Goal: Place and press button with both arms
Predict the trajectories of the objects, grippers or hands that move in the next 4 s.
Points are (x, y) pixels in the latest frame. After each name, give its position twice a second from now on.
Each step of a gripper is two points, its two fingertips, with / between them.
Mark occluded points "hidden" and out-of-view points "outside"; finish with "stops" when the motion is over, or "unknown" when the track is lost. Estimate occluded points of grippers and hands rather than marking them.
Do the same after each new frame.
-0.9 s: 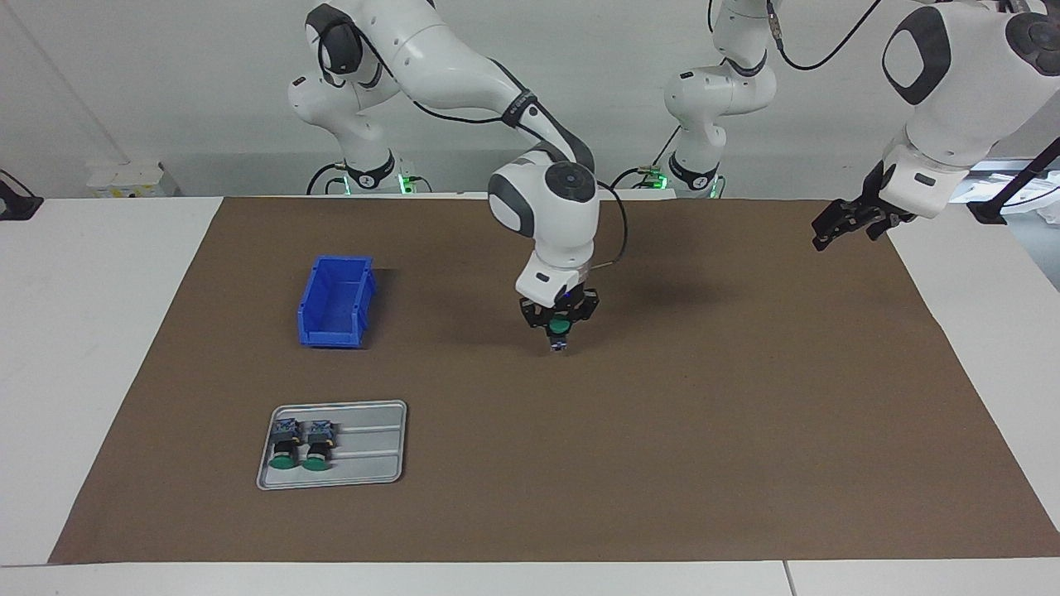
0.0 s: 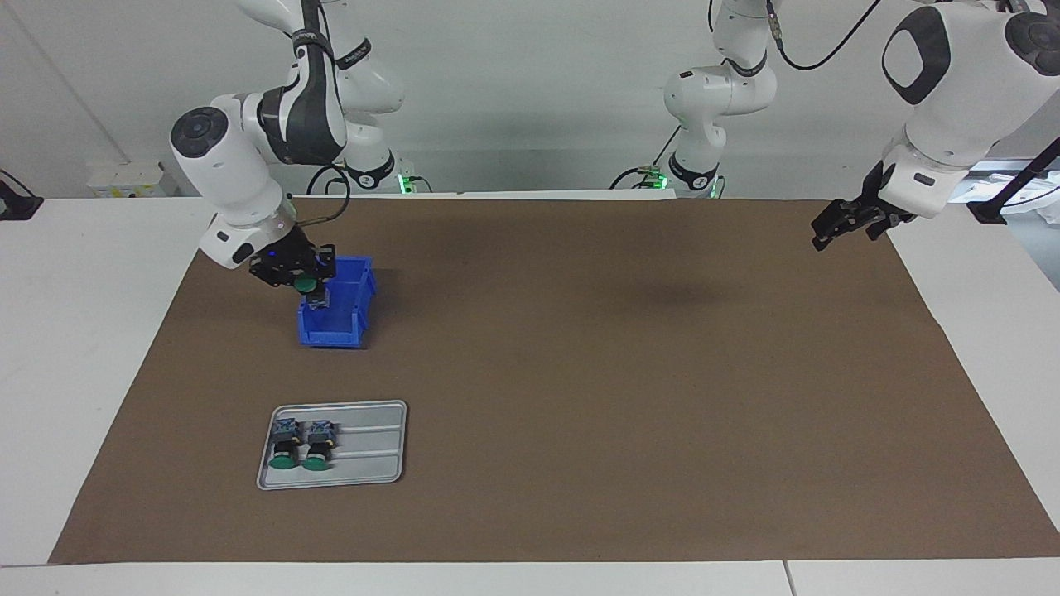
green push button: (310, 291) (326, 295) (335, 306) stops
robot's right gripper: (305, 292)/(323, 289) (323, 296)/(340, 294) (329, 304)/(345, 303) (327, 304)/(348, 303) (323, 304)/(349, 302) (311, 293)/(340, 291) (231, 252)/(286, 253) (182, 208)/(243, 211) (184, 205)/(246, 206)

